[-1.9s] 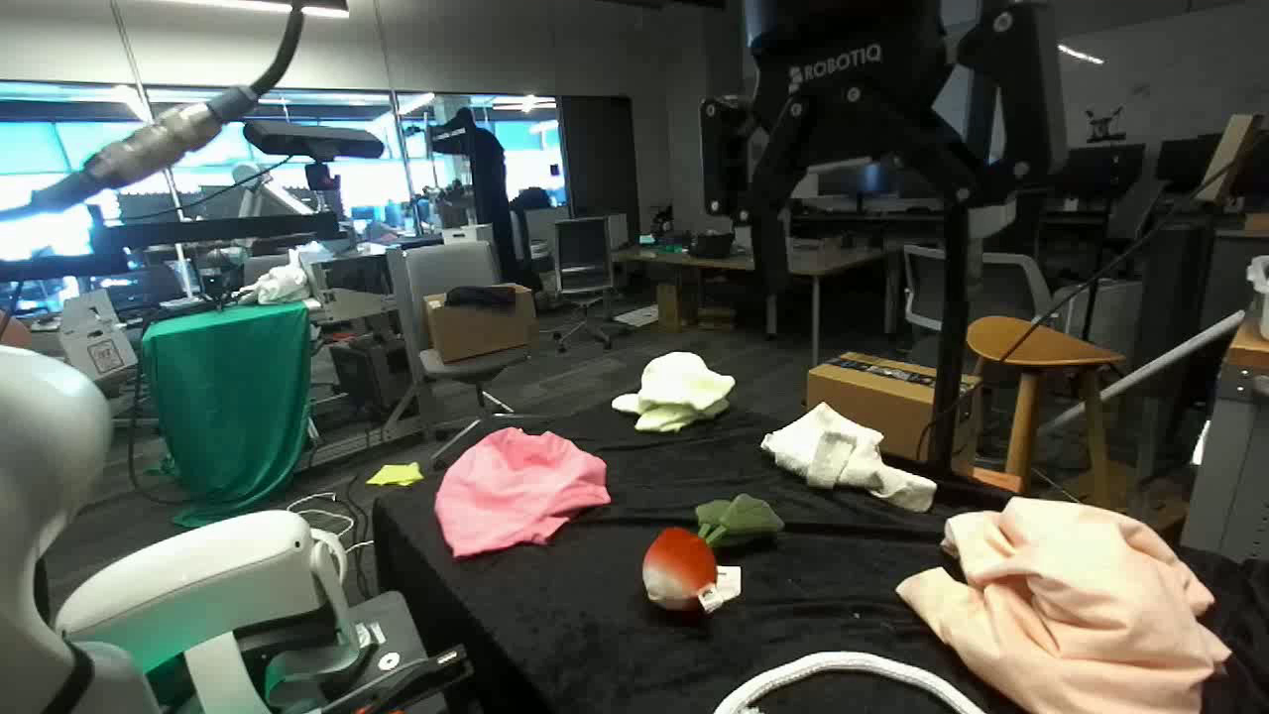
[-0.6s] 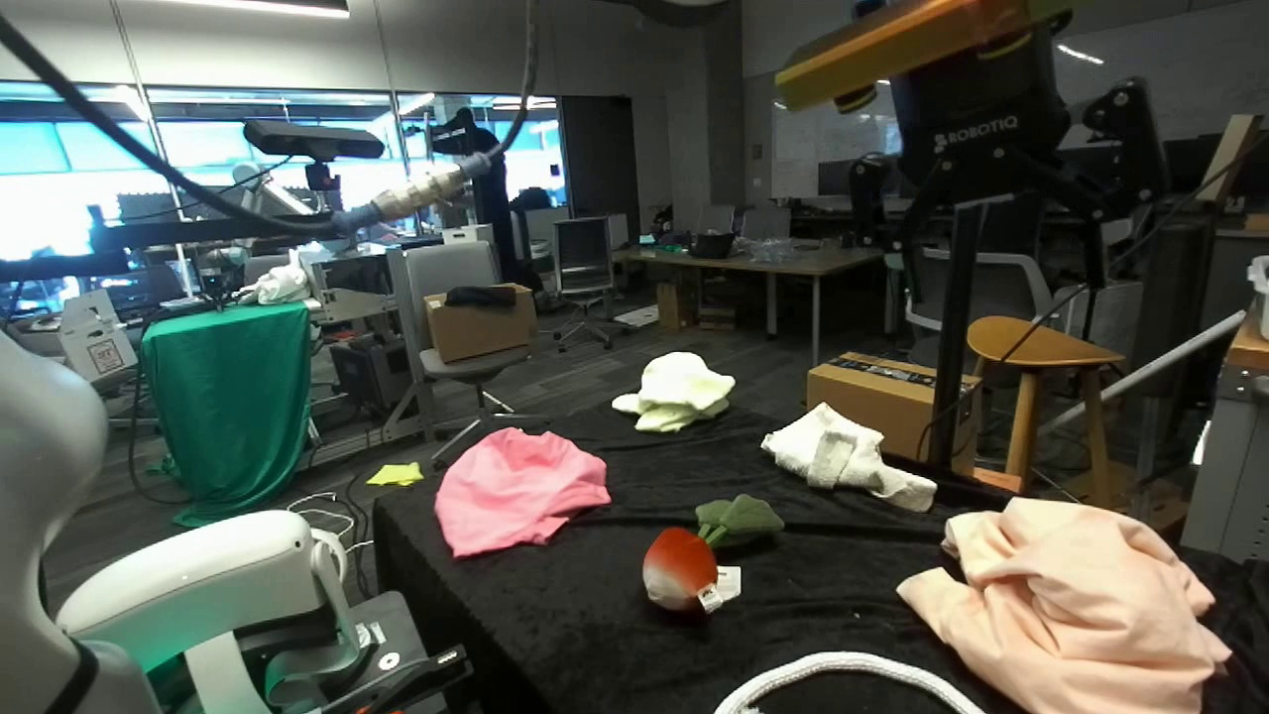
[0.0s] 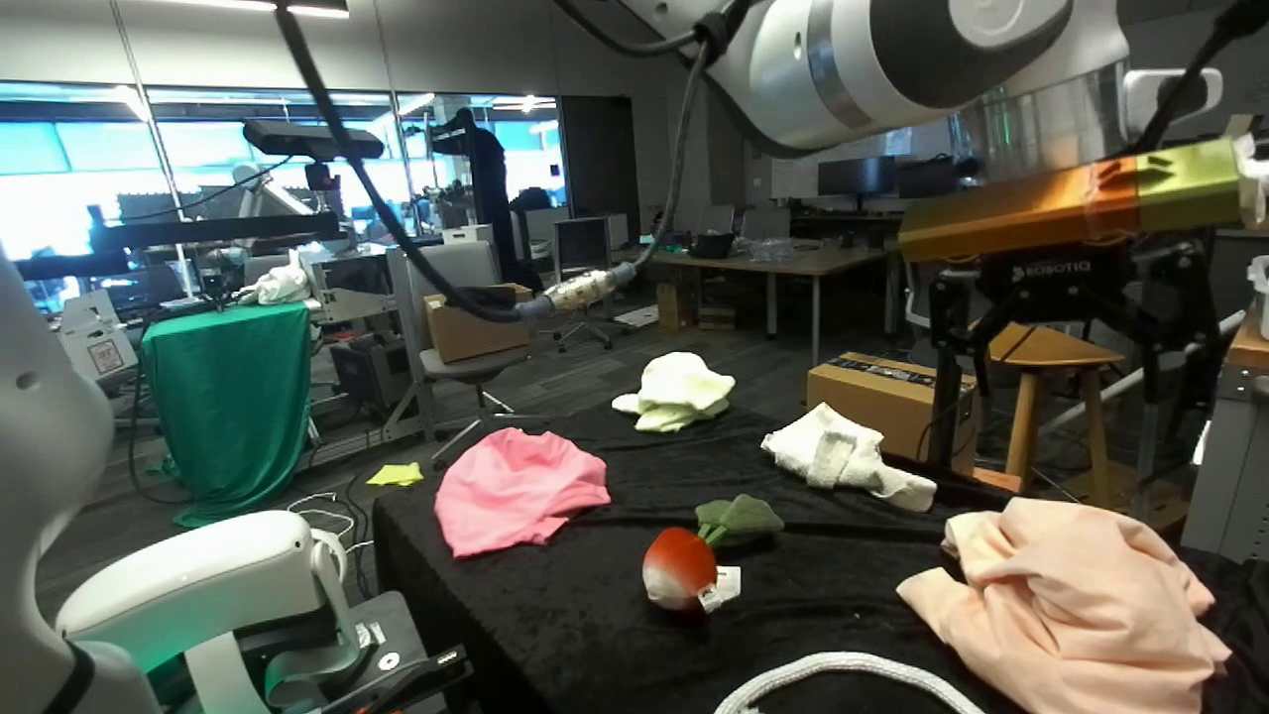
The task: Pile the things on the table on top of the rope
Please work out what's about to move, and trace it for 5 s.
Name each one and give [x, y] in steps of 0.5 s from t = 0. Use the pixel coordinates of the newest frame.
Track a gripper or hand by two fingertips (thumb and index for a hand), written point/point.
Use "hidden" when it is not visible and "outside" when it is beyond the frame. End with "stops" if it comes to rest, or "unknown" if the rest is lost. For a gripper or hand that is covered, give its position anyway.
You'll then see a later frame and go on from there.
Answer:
peach cloth: [1071, 609] [1071, 609] [1071, 609] [1071, 609] [1071, 610] [1071, 611] [1070, 612] [1069, 614] [1060, 612] [1028, 595] [997, 577]
gripper: [1150, 395]/[997, 393] [1161, 464]/[1022, 453] [1231, 530]/[1085, 507] [1240, 601]/[1096, 559] [1188, 606]/[1060, 551] [1139, 595]/[1023, 536] [1136, 623]/[1021, 561] [1135, 627]/[1054, 587] [1090, 617]/[1077, 611] [1119, 541]/[1106, 537] [1087, 471]/[1072, 468]

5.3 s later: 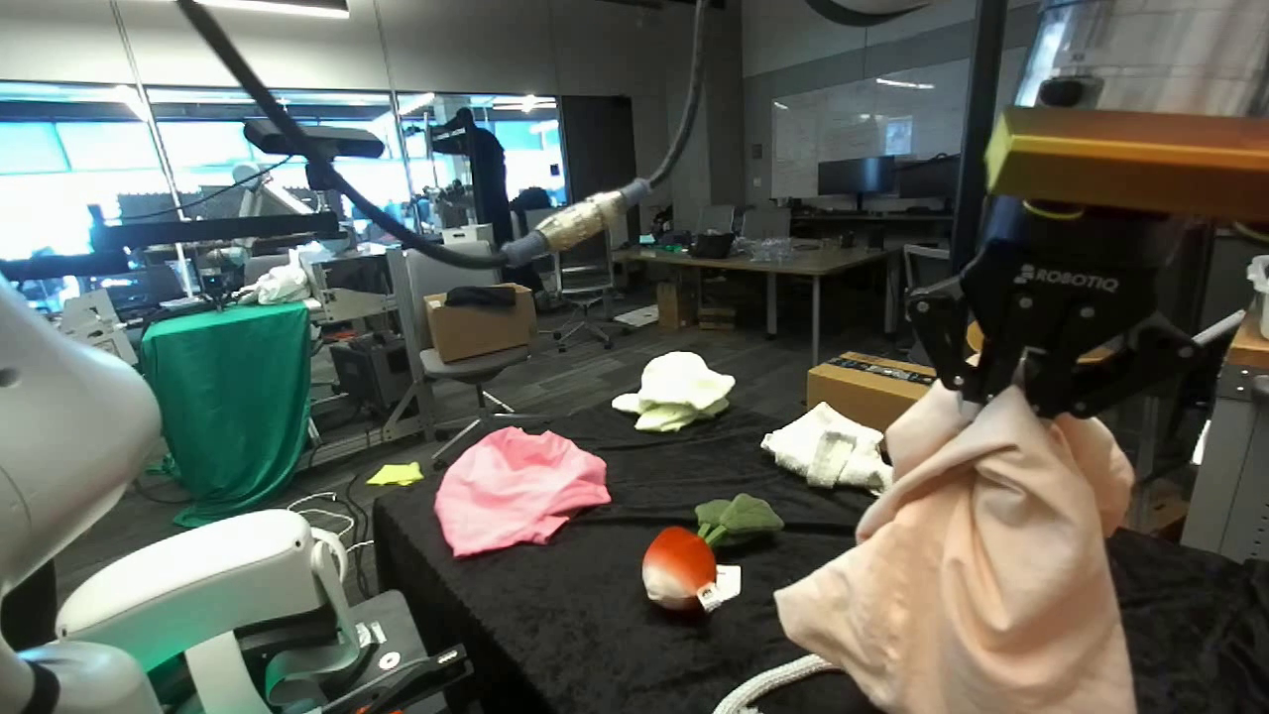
peach cloth: [976, 565] [909, 599] [842, 634] [797, 656] stops
human hand on the left: outside outside outside outside outside [143, 290]/[194, 302] [165, 313]/[212, 324] [186, 336]/[231, 347] [201, 354]/[242, 364] [197, 359]/[235, 369] [193, 365]/[228, 374]
gripper: [999, 465]/[984, 461] [844, 490]/[832, 486] [850, 522]/[789, 504] [909, 480]/[783, 461] [846, 391]/[749, 394] [828, 381]/[748, 386] [834, 376]/[763, 383] [863, 412]/[795, 413] [882, 435]/[819, 428] [876, 442]/[819, 430] [859, 452]/[805, 433]

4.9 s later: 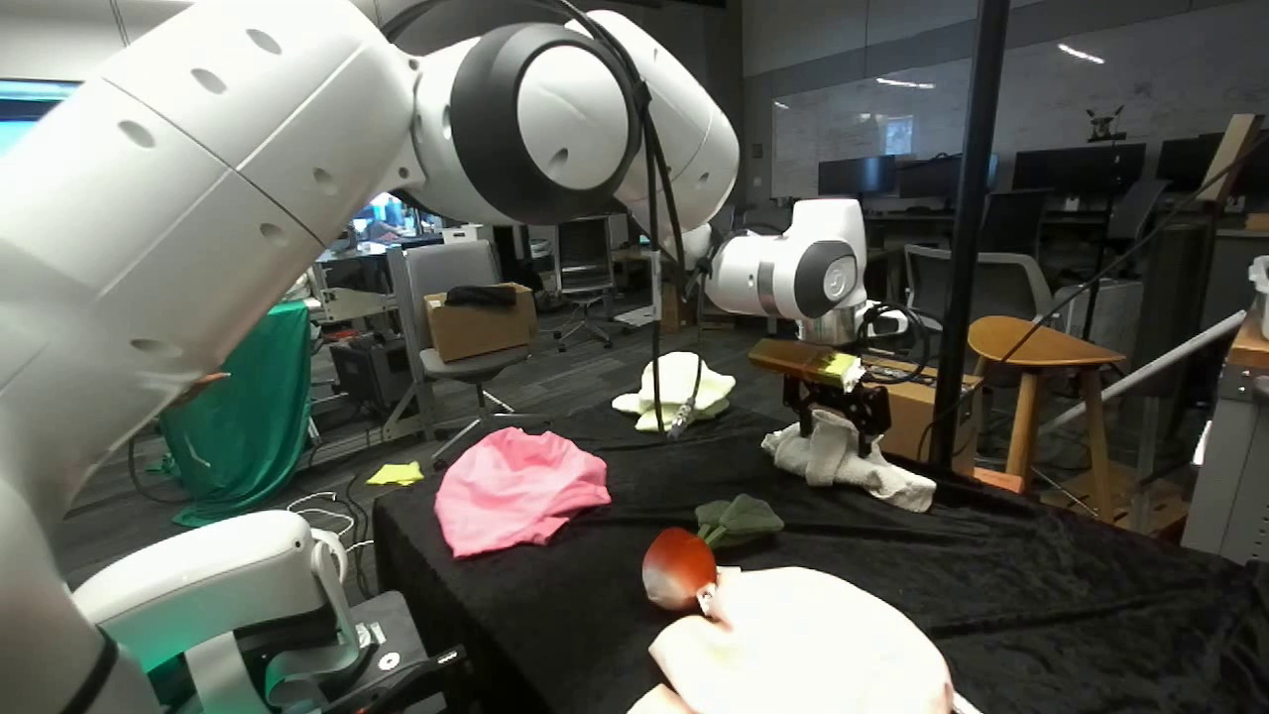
white towel: [843, 458] [841, 458] [841, 462] [836, 459] [829, 438] [815, 429] [823, 466] [807, 527] [801, 555] [807, 579] [807, 579]
gripper: [864, 452]/[809, 434] [855, 452]/[802, 433] [846, 461]/[814, 449] [834, 452]/[828, 450] [823, 421]/[816, 420] [819, 391]/[811, 390] [831, 420]/[821, 420] [811, 489]/[800, 487] [805, 514]/[774, 508] [867, 494]/[775, 485] [854, 427]/[758, 433]

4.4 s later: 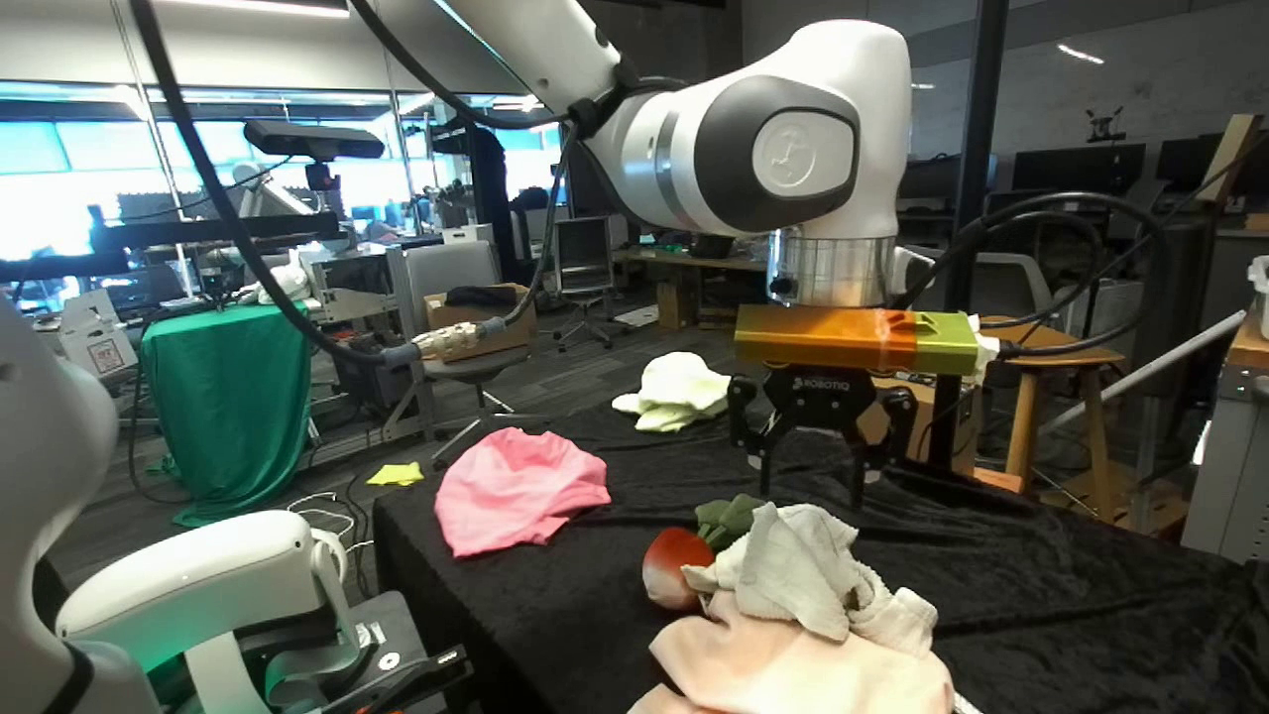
human hand on the left: outside outside [151, 248]/[196, 254] [170, 254]/[215, 259] [201, 264]/[247, 268] [216, 273]/[260, 277] [219, 283]/[261, 287] [225, 288]/[265, 290] [232, 290]/[270, 290] [228, 301]/[258, 307] outside
human hand on the right: outside outside [153, 472]/[145, 492] [148, 475]/[140, 494] [140, 480]/[132, 497] [132, 480]/[126, 497] [125, 477]/[120, 494] [120, 477]/[115, 496] stops
gripper: [852, 502]/[772, 492] [870, 443]/[769, 447] [764, 368]/[686, 376] [717, 346]/[650, 353] [719, 338]/[660, 347] [720, 350]/[666, 357] [719, 362]/[668, 367] [709, 372]/[659, 376] [703, 373]/[655, 373] [693, 374]/[647, 369] [675, 377]/[631, 369]

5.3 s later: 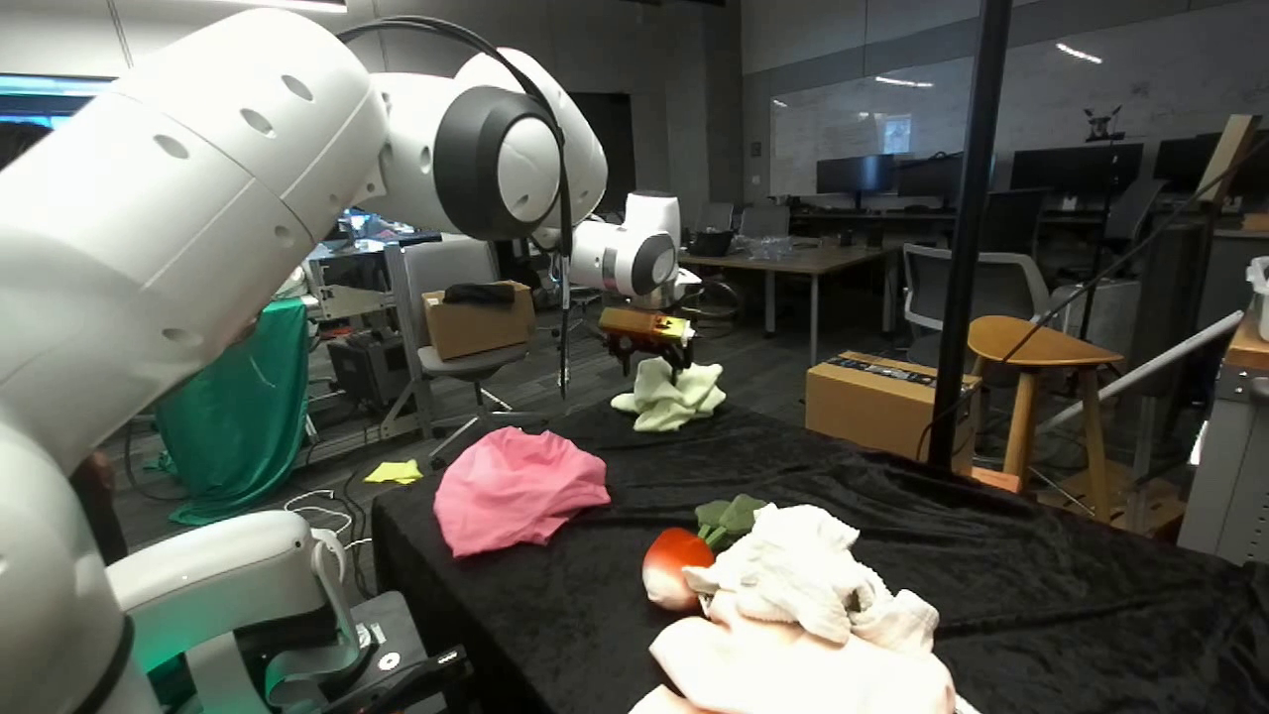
light green cloth: [670, 395] [672, 398] [672, 400] [671, 401] [671, 394] [682, 374] [708, 364] [716, 396] [729, 439] [742, 475] [745, 496]
human hand on the right: [113, 476]/[107, 494] outside outside [123, 466]/[117, 484] [132, 467]/[126, 485] [148, 470]/[141, 489] [161, 472]/[155, 492] [171, 473]/[165, 492] [176, 476]/[170, 495] stops
gripper: [673, 380]/[628, 373] [685, 391]/[641, 387] [690, 399]/[655, 396] [682, 395]/[672, 395] [678, 390]/[673, 390] [683, 344]/[677, 345] [716, 322]/[709, 323] [735, 348]/[726, 347] [740, 399]/[730, 397] [787, 450]/[758, 443] [829, 456]/[747, 436]

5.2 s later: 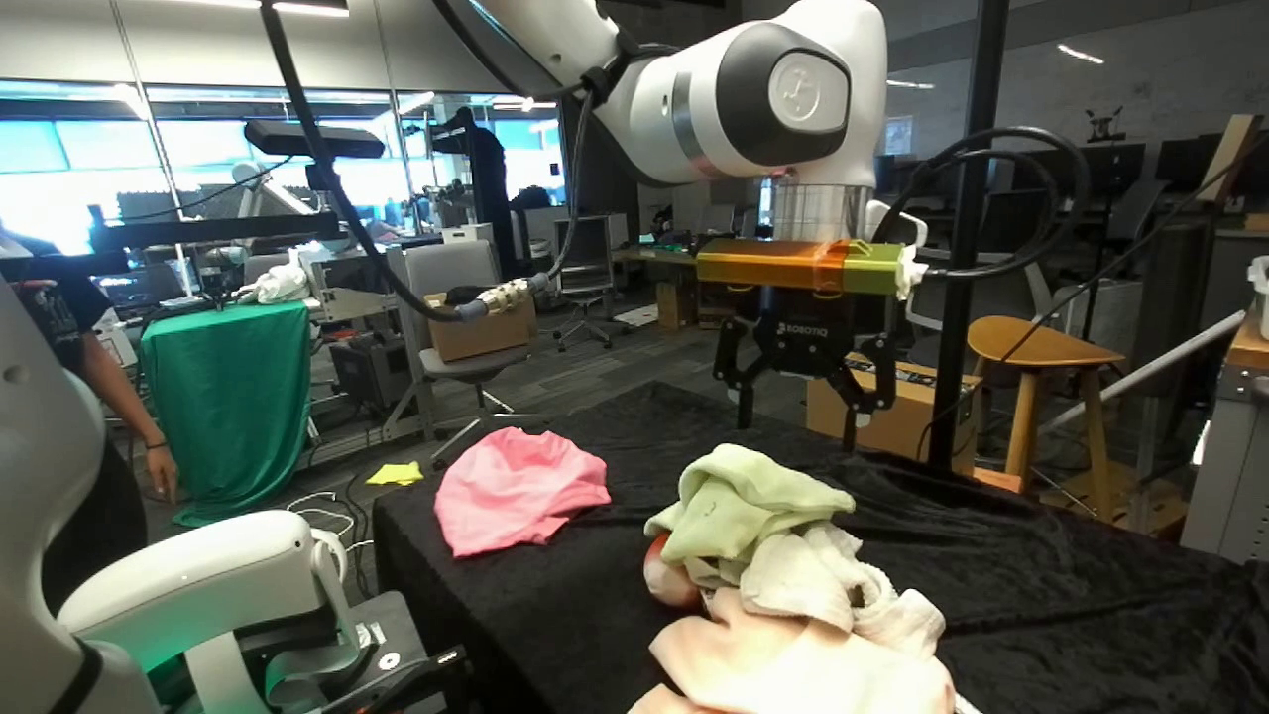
human hand on the left: outside [22, 242]/[61, 250] [54, 238]/[91, 248] [62, 268]/[106, 273] [80, 286]/[128, 293] [96, 300]/[144, 309] [107, 314]/[153, 324] [118, 328]/[162, 340] stops
human hand on the right: [178, 482]/[172, 502] [156, 484]/[150, 503] [141, 478]/[135, 498] [130, 469]/[123, 489] [118, 467]/[110, 487] [110, 466]/[102, 486] [105, 462]/[98, 483] stops
gripper: [847, 449]/[751, 429] [886, 393]/[784, 389] [834, 356]/[744, 363] [721, 377]/[646, 384] [642, 421]/[573, 417] [628, 447]/[566, 432] [623, 472]/[566, 452] [623, 484]/[571, 457] [629, 494]/[580, 463] [620, 494]/[573, 462] [602, 490]/[556, 457]

